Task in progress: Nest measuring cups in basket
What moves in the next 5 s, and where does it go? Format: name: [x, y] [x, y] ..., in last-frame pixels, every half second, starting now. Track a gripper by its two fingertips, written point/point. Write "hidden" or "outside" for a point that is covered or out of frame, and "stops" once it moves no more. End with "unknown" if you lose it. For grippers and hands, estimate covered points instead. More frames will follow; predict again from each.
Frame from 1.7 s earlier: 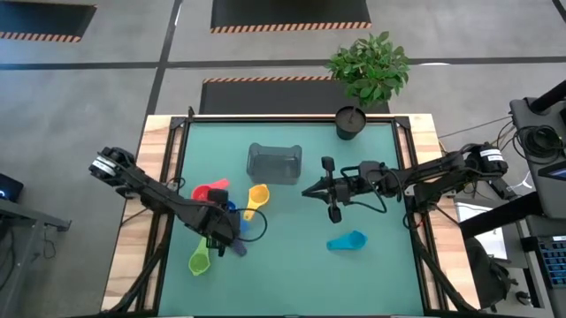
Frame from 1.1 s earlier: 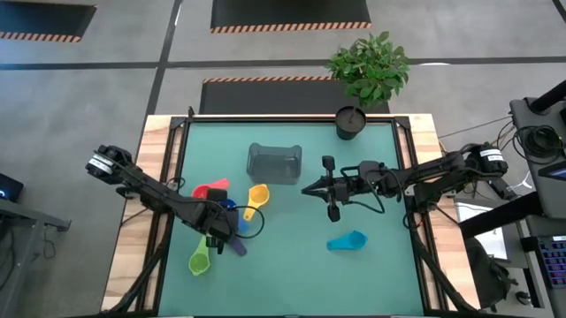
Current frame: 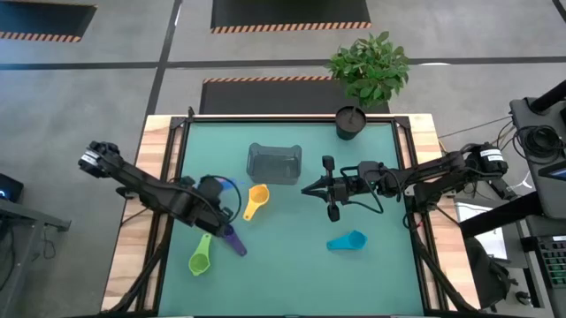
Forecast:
dark blue measuring cup: [217, 186] [209, 189] [205, 190] [207, 192] [209, 192] hidden hidden hidden hidden [208, 192] [208, 192]
robot's left gripper: [216, 199]/[216, 199] [208, 199]/[208, 199] [209, 200]/[209, 200] [206, 199]/[208, 200] [208, 198]/[212, 201] [228, 201]/[229, 202] [228, 197]/[228, 197] [227, 192]/[227, 192] [230, 188]/[230, 188] [260, 217]/[260, 217] [244, 206]/[244, 206]

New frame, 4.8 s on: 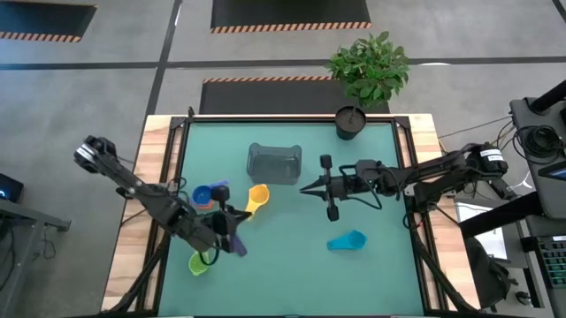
yellow measuring cup: [256, 200] [256, 200] [256, 200] [256, 200] [256, 200] [256, 201] [258, 205] [262, 214] [265, 220] [258, 223] [252, 222]
robot's left gripper: [251, 213]/[251, 213] [238, 202]/[238, 202] [241, 203]/[241, 203] [254, 200]/[254, 203] [261, 195]/[265, 205] [263, 199]/[266, 206] [268, 212]/[268, 213] [274, 226]/[274, 226] [273, 230]/[273, 230] [266, 233]/[266, 233] [255, 232]/[255, 232]
robot's right gripper: [299, 191]/[299, 191] [305, 217]/[305, 217] [306, 222]/[306, 222] [300, 224]/[300, 224] [296, 221]/[296, 221] [297, 212]/[297, 212] [297, 212]/[297, 212] [301, 211]/[301, 211] stops

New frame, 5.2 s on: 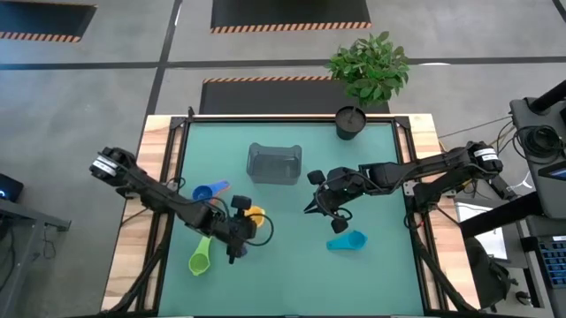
yellow measuring cup: [251, 220] [254, 218] [257, 217] [260, 215] [261, 211] [262, 211] [262, 210] [261, 211] [232, 197] [209, 187] [205, 189]
robot's left gripper: [257, 226]/[257, 227] [261, 222]/[260, 226] [258, 225]/[256, 234] [248, 222]/[247, 223] [256, 207]/[256, 207] [269, 220]/[270, 224] [267, 220]/[269, 230] [265, 226]/[266, 227] [225, 210]/[225, 211] [209, 202]/[209, 203] [205, 204]/[205, 205]

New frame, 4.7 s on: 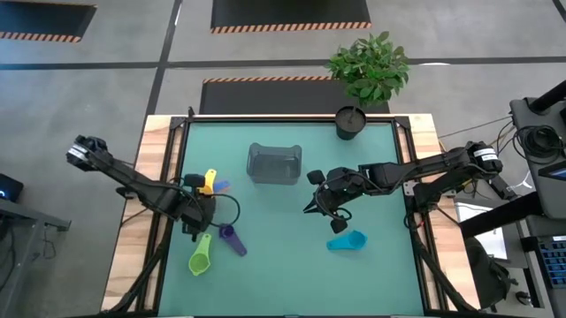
robot's left gripper: [206, 204]/[206, 205] [205, 203]/[204, 206] [207, 201]/[207, 210] [211, 192]/[211, 192] [209, 172]/[209, 172] [199, 173]/[199, 173] [206, 176]/[206, 176] [214, 178]/[214, 178] [206, 178]/[206, 178] [213, 182]/[213, 182] [218, 187]/[218, 187]

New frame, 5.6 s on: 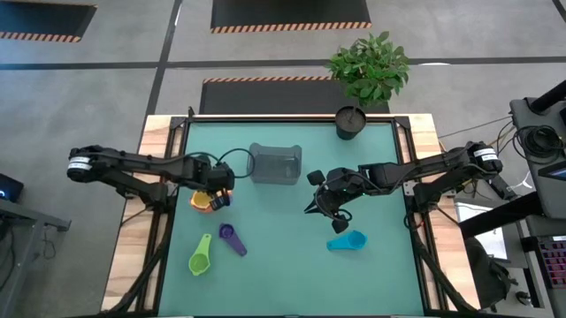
robot's right gripper: [305, 212]/[305, 212] [304, 212]/[304, 212] [304, 212]/[304, 212] [304, 212]/[304, 212] [304, 212]/[304, 212] [281, 215]/[281, 215] [240, 219]/[240, 219] [222, 216]/[222, 216] [224, 209]/[224, 209] [225, 205]/[225, 205] [237, 209]/[237, 209]

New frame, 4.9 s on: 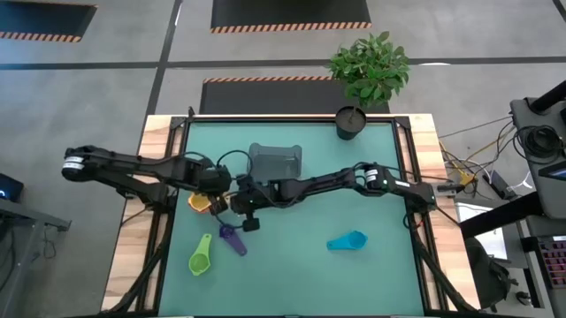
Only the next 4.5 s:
green measuring cup: [200, 258] [200, 258] [200, 258] [200, 258] [200, 258] [200, 258] [200, 258] hidden [203, 253] [220, 228]
robot's left gripper: [223, 190]/[223, 190] [238, 202]/[238, 202] [249, 218]/[249, 218] [250, 218]/[250, 218] [249, 226]/[249, 226] [228, 270]/[228, 270] [213, 259]/[221, 264] [205, 263]/[214, 268] [208, 268]/[209, 268] [225, 254]/[225, 254]
robot's right gripper: [231, 205]/[231, 205] [258, 226]/[258, 226] [312, 248]/[312, 248] [342, 251]/[342, 244] [318, 252]/[315, 240] [298, 237]/[294, 227] [315, 219]/[311, 208] [320, 216]/[317, 205] stops

